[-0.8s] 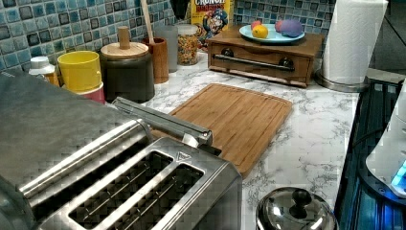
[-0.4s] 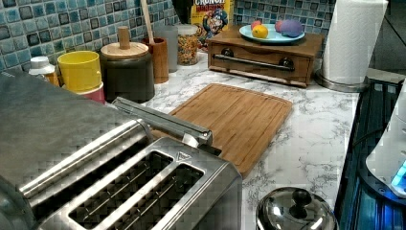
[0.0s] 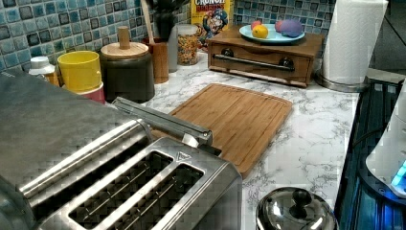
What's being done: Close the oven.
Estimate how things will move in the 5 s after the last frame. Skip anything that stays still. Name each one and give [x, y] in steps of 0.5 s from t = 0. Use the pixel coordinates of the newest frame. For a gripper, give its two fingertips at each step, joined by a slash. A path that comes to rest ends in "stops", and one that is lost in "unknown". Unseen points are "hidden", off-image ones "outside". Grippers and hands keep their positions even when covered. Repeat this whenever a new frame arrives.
toaster oven door with gray handle: [156, 132] [156, 132] [156, 132] [156, 132] [156, 132] [156, 131] [156, 131] [155, 131] [154, 128] [148, 122] [140, 117]
black robot gripper: [166, 40]/[162, 39] [174, 75]/[170, 73] [173, 98]/[168, 96] [168, 105]/[163, 102] [167, 115]/[162, 112] [169, 127]/[165, 125] [167, 129]/[162, 127] [166, 129]/[161, 127] [163, 125]/[158, 124] [156, 117]/[151, 115] [149, 109]/[144, 107]

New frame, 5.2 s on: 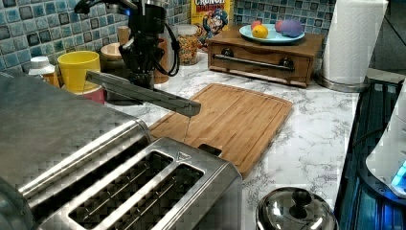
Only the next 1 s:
toaster oven door with gray handle: [136, 115] [116, 113] [100, 115]
black robot gripper: [146, 105]/[141, 104] [116, 100]/[111, 98] [93, 97]/[87, 95]

